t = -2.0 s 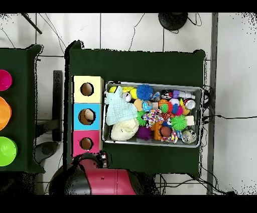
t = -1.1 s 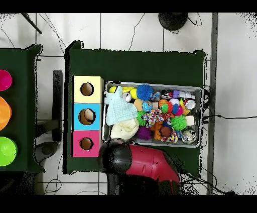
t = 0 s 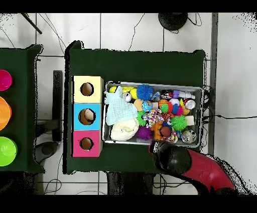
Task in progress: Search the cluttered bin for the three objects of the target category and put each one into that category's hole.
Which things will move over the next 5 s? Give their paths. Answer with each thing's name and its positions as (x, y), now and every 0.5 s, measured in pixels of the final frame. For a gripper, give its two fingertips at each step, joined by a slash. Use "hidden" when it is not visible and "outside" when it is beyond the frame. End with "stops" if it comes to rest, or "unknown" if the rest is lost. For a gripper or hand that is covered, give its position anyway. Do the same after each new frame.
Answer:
gripper: (154, 144)/(163, 146) (163, 151)/(171, 153) (156, 150)/(164, 150) (151, 147)/(159, 147) (152, 144)/(159, 144) (152, 144)/(159, 144) (152, 143)/(160, 143) (157, 138)/(164, 138) (163, 134)/(170, 134) (163, 133)/(170, 133) (160, 132)/(167, 132)

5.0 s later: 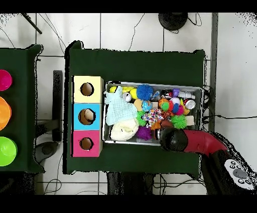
gripper: (160, 132)/(167, 131) (163, 129)/(171, 128) (166, 123)/(174, 123) (171, 115)/(180, 115) (172, 111)/(180, 110) (170, 111)/(178, 111) (165, 115)/(173, 115) (163, 117)/(171, 117) (164, 116)/(171, 116) stops

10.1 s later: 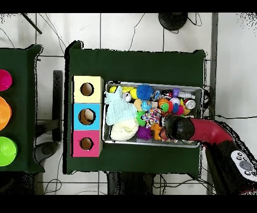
gripper: (163, 119)/(171, 119) (165, 117)/(173, 117) (169, 114)/(175, 114) (171, 114)/(171, 114) (173, 113)/(173, 113) (178, 116)/(178, 116) (178, 112)/(178, 112) (169, 114)/(169, 114) (155, 124)/(155, 124) (143, 135)/(143, 135) (132, 138)/(132, 138)

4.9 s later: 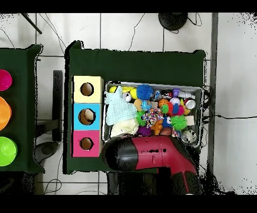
small orange ball with black markings: hidden hidden hidden (99, 155) (96, 156) (94, 157) (93, 157) (89, 159) (89, 158) hidden hidden
gripper: (134, 138)/(134, 138) (126, 137)/(126, 137) (120, 140)/(120, 140) (108, 150)/(108, 150) (97, 157)/(97, 157) (95, 156)/(95, 156) (95, 157)/(95, 157) (91, 159)/(91, 159) (90, 159)/(90, 159) (91, 157)/(91, 157) (90, 154)/(90, 154)

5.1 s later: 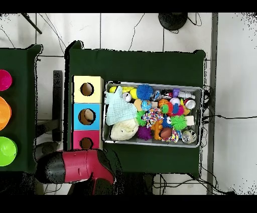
gripper: (90, 153)/(90, 153) (89, 150)/(89, 150) (90, 149)/(90, 149) (92, 146)/(92, 146) (90, 146)/(90, 146) (83, 148)/(83, 148) (84, 147)/(84, 147) (89, 146)/(89, 146) (86, 145)/(94, 145) (84, 146)/(93, 146) (84, 154)/(94, 155)

